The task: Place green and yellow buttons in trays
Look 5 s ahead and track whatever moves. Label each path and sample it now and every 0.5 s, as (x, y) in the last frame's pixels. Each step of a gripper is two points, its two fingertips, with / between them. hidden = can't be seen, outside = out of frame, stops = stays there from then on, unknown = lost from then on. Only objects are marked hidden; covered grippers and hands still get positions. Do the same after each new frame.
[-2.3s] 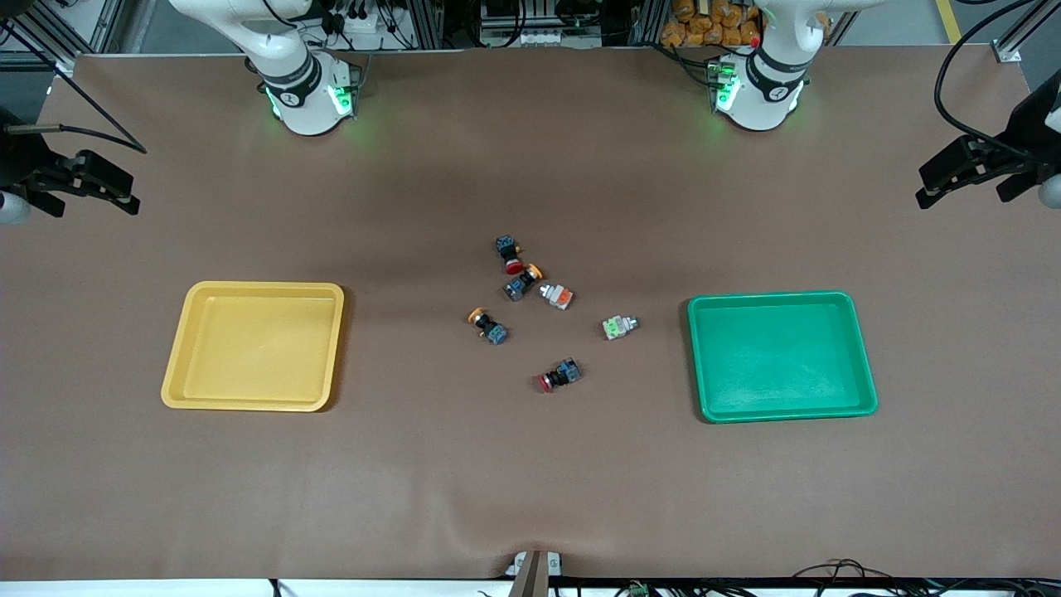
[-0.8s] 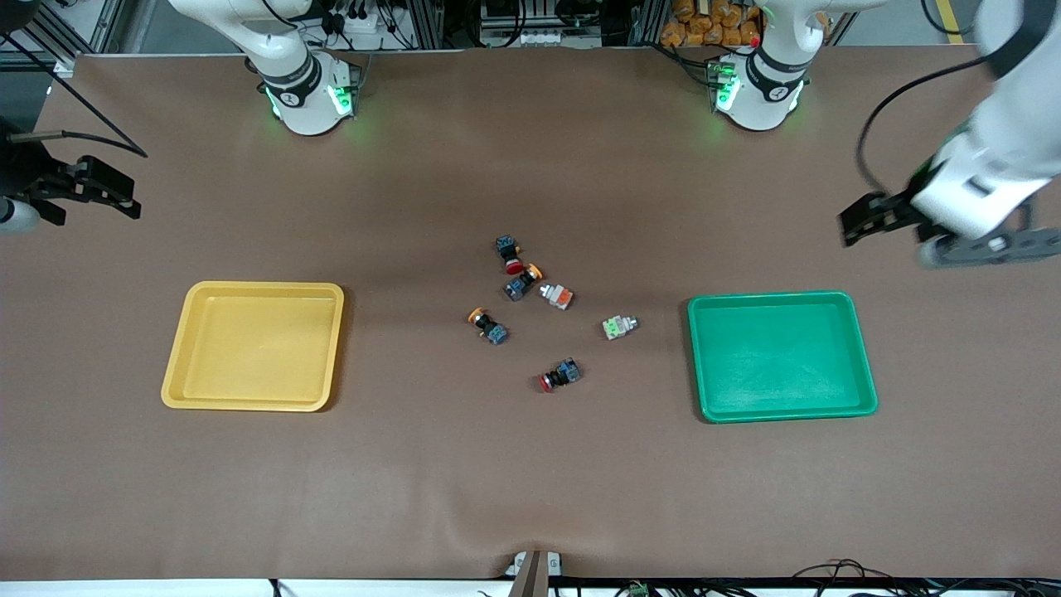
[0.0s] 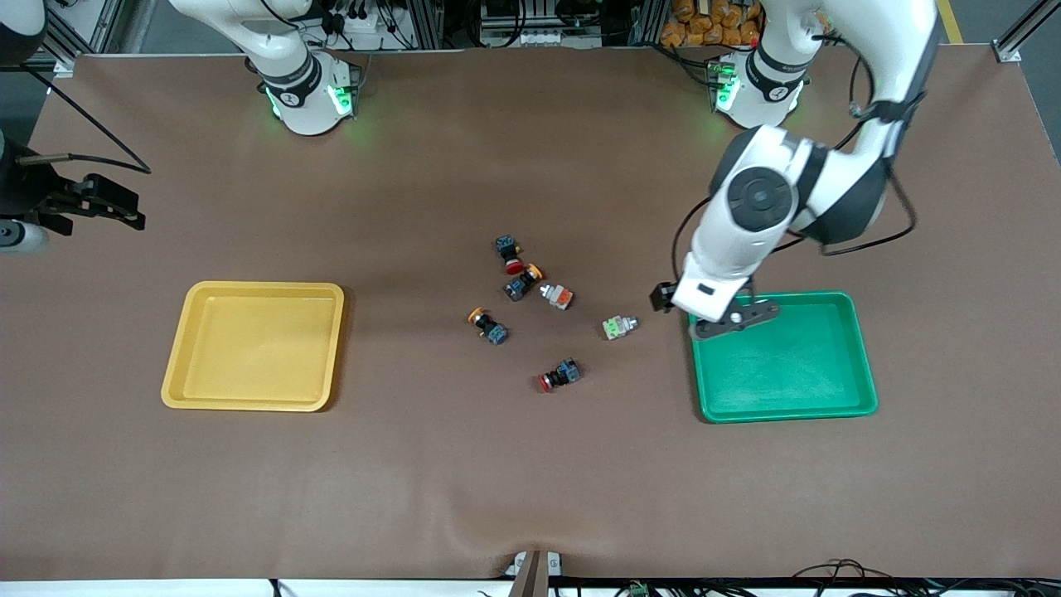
robot's left gripper: (667, 309)/(715, 294) (626, 313)/(670, 300) (610, 319)/(652, 308) (599, 332)/(640, 321) (604, 332)/(632, 325) (631, 346)/(660, 339) (722, 359)/(754, 354) (760, 364)/(792, 359) (759, 368)/(804, 361) (722, 370)/(766, 359) (624, 343)/(663, 323)
robot's right gripper: (76, 230)/(142, 224) (89, 246)/(151, 242) (83, 243)/(143, 246) (174, 271)/(231, 273) (272, 278)/(327, 269) (335, 310)/(380, 288) (414, 327)/(455, 300) (456, 333)/(493, 307) (472, 337)/(507, 311) (479, 339)/(498, 325) (448, 359)/(465, 349)

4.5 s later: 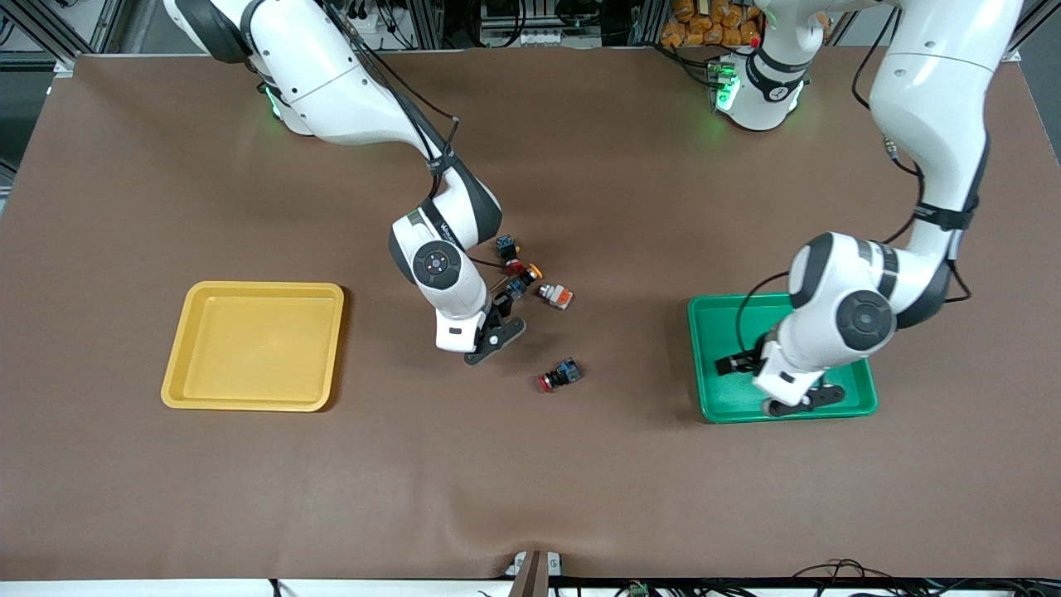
white and orange button: (555, 295) (555, 295) (555, 295) hidden hidden hidden (571, 325) (654, 344) (742, 357) (806, 357) (824, 363)
yellow-capped black and blue button: hidden hidden (374, 340) (299, 342) (252, 343) (260, 347) (260, 347) (260, 347) hidden (260, 347) (260, 347)
robot's left gripper: (725, 371)/(769, 360) (627, 344)/(666, 324) (579, 324)/(614, 298) (545, 308)/(577, 282) (543, 311)/(573, 286) (551, 307)/(565, 295) (578, 331)/(592, 319) (651, 358)/(668, 347) (740, 375)/(758, 366) (806, 368)/(824, 361) (822, 368)/(850, 357)
robot's right gripper: (479, 339)/(499, 324) (450, 359)/(467, 348) (362, 356)/(382, 348) (291, 345)/(311, 341) (246, 347)/(266, 347) (253, 347)/(272, 348) (243, 347)/(281, 349) (247, 346)/(289, 345) (306, 333)/(348, 344) (418, 299)/(458, 321) (483, 274)/(522, 294)

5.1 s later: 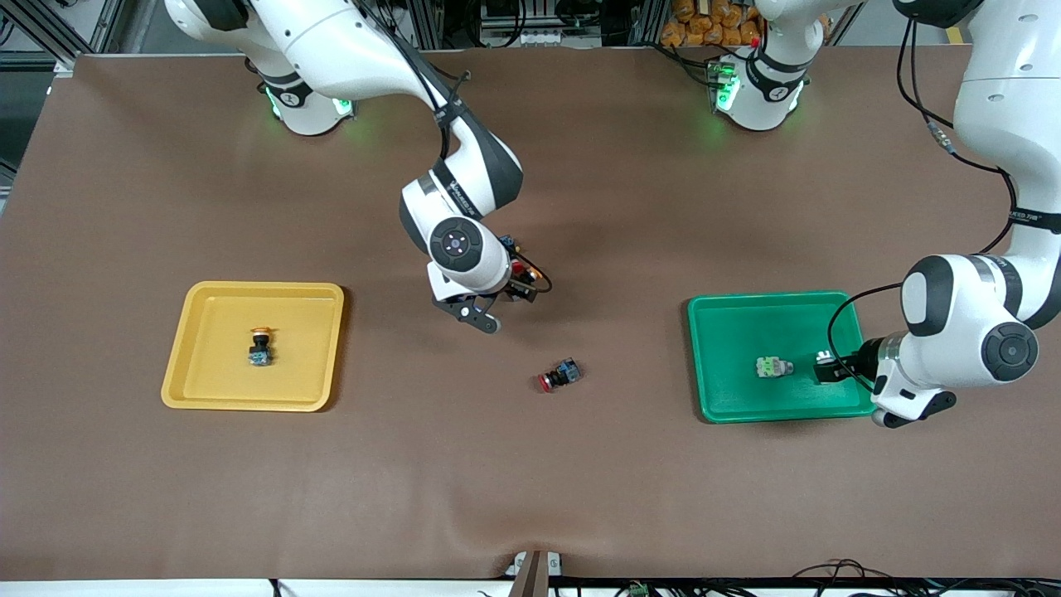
yellow-capped black and blue button: (524, 282) (524, 282) (516, 287) (465, 322) (377, 344) (342, 349) (306, 353) (292, 355) stops
robot's left gripper: (821, 372)/(856, 359) (877, 387)/(928, 375) (926, 317)/(994, 308) (912, 215)/(984, 207) (904, 186)/(973, 178) (894, 183)/(963, 176) (903, 181)/(971, 173) (913, 182)/(980, 172) (909, 183)/(977, 173) stops
robot's right gripper: (487, 273)/(523, 291) (500, 283)/(525, 297) (511, 287)/(523, 294) (453, 328)/(466, 338) (358, 351)/(373, 356) (297, 357)/(312, 359) (278, 358)/(301, 358) (268, 367)/(310, 365) (202, 374)/(254, 366) (98, 287)/(160, 275) (44, 202)/(109, 200)

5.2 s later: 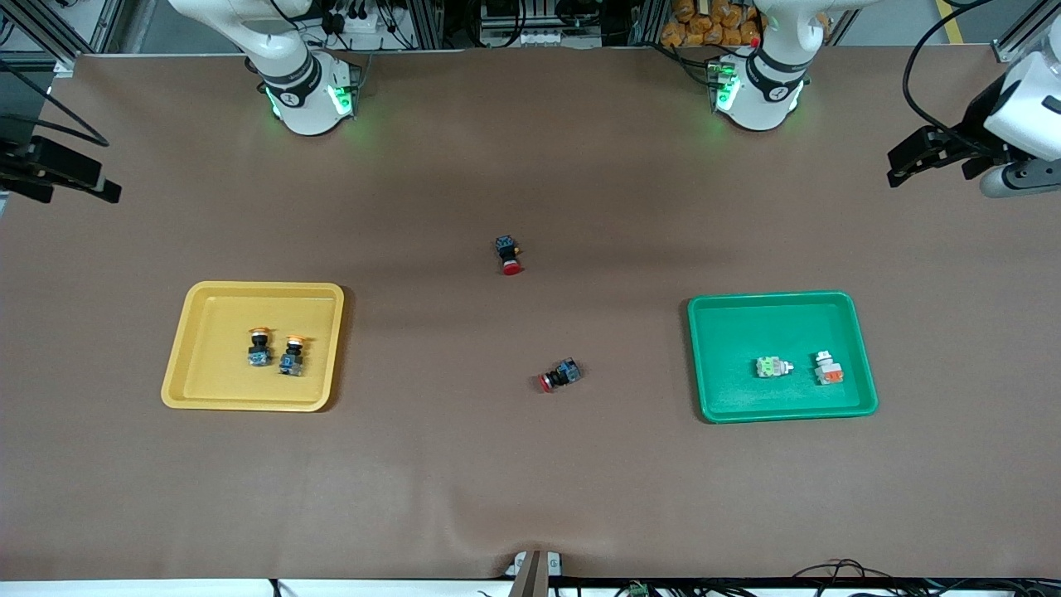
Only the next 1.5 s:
robot's right gripper: (57, 197)/(119, 196) (80, 189)/(149, 189) (72, 181)/(140, 179) unknown

